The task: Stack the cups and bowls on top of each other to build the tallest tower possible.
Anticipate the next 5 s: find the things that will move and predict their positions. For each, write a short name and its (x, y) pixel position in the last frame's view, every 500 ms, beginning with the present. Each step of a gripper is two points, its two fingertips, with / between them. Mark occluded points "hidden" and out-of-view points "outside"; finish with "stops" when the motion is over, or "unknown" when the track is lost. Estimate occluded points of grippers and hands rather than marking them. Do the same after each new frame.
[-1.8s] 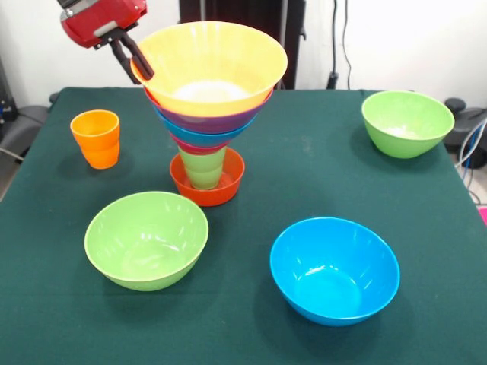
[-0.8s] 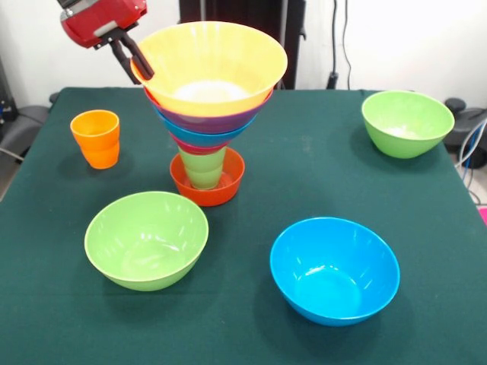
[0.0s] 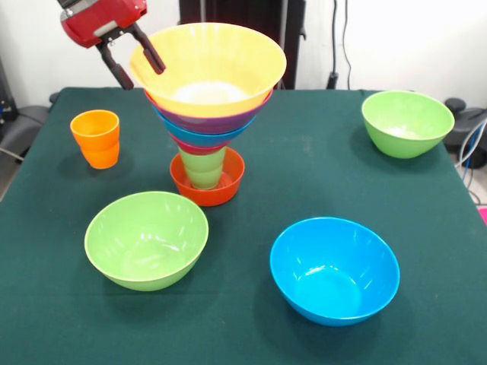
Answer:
gripper: (156, 75)/(139, 84) (159, 73)/(136, 85) (158, 73)/(134, 84) (144, 62)/(120, 74) (132, 35)/(106, 48) outside/(97, 12) outside outside outside outside outside

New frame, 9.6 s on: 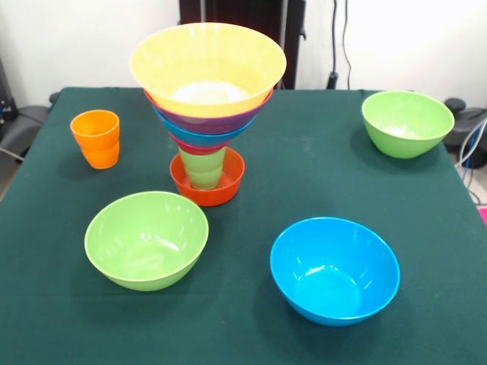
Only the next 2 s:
gripper: outside (17, 61)/outside (66, 77)/(35, 77) (97, 72)/(68, 72) (99, 86)/(72, 84)

